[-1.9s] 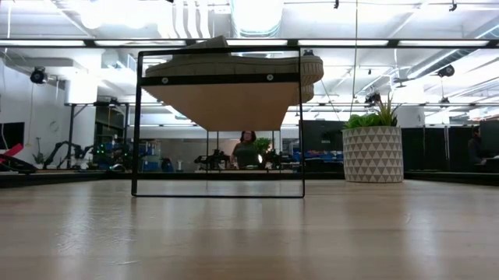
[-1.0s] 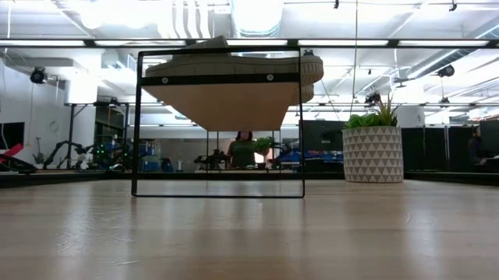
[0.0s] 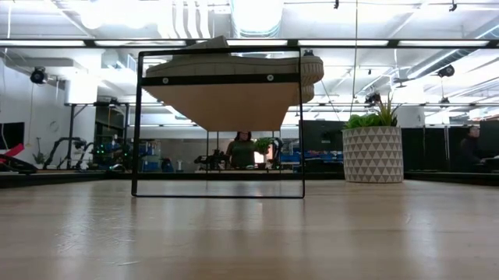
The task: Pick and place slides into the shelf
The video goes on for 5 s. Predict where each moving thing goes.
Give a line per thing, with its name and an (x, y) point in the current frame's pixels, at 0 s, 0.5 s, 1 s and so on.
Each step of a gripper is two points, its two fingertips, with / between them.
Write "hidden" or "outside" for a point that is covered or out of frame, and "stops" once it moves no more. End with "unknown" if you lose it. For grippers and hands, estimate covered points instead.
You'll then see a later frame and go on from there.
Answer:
pink slide sandal: hidden hidden hidden hidden hidden hidden (263, 2) (261, 21) (259, 51) (256, 80) (256, 98)
robot's right gripper: outside outside outside outside outside outside outside outside (271, 42)/(271, 42) (267, 77)/(267, 77) (273, 90)/(273, 90)

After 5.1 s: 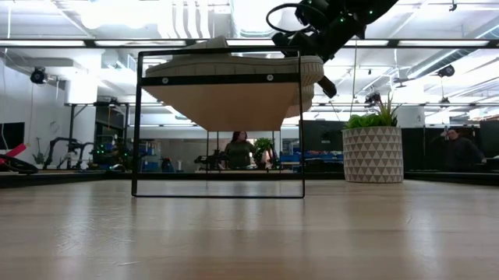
robot's left gripper: outside outside outside outside outside outside outside outside (155, 4)/(156, 0) stops
robot's right gripper: (275, 92)/(275, 92) (279, 93)/(277, 91) (284, 95)/(276, 87) (286, 91)/(279, 85) (295, 86)/(289, 82) (311, 88)/(303, 86) (316, 80)/(311, 78) (312, 83)/(307, 76) (312, 101)/(302, 86) (300, 110)/(294, 98) (297, 108)/(295, 104)

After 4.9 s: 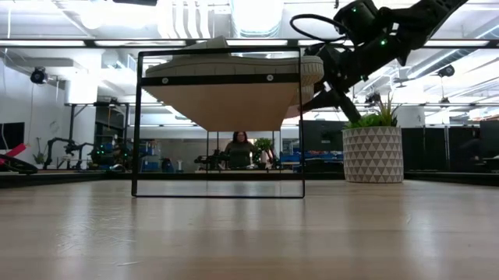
robot's left gripper: (153, 3)/outside (153, 4)/outside (153, 4)/outside (153, 4)/outside (153, 4)/outside (153, 3)/outside outside (170, 5)/(174, 1) (166, 1)/outside stops
robot's right gripper: (298, 110)/(294, 103) (296, 103)/(295, 102) (299, 106)/(298, 104) (302, 111)/(298, 104) (306, 104)/(301, 96) (315, 91)/(311, 85) (320, 26)/(314, 26) outside outside outside outside

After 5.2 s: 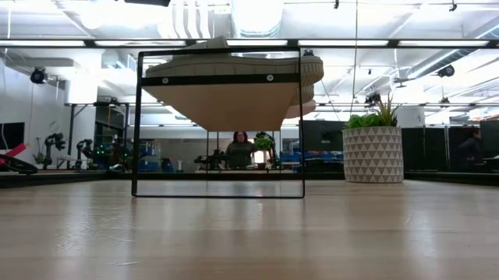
robot's left gripper: (165, 3)/outside (168, 6)/(172, 2) (169, 6)/(172, 3) (169, 6)/(172, 3) (169, 5)/(173, 2) outside outside outside outside outside outside

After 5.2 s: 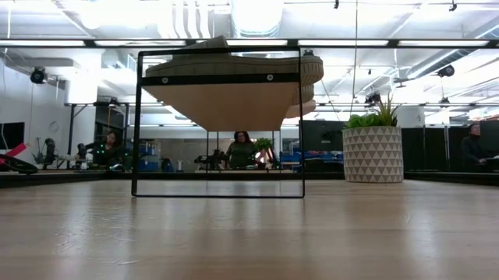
pink slide sandal: hidden hidden hidden hidden hidden hidden hidden hidden (254, 7) (248, 30) (254, 51)
robot's right gripper: outside outside outside outside outside outside outside outside outside (267, 12)/(267, 12) (277, 56)/(277, 56)

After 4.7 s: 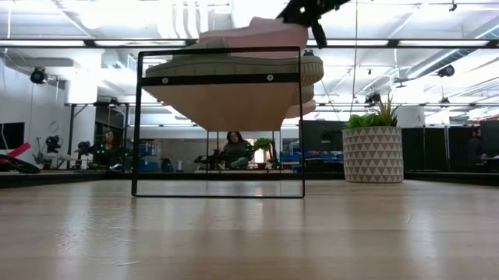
pink slide sandal: (253, 41) (254, 57) (255, 74) hidden hidden hidden hidden hidden hidden hidden (252, 110)
robot's right gripper: (272, 24)/(272, 24) (274, 75)/(274, 75) (272, 77)/(272, 77) (271, 77)/(271, 77) (272, 89)/(272, 89) (273, 96)/(273, 96) (277, 102)/(273, 97) (286, 100)/(280, 93) (291, 100)/(291, 100) (292, 106)/(292, 106) (286, 101)/(286, 101)

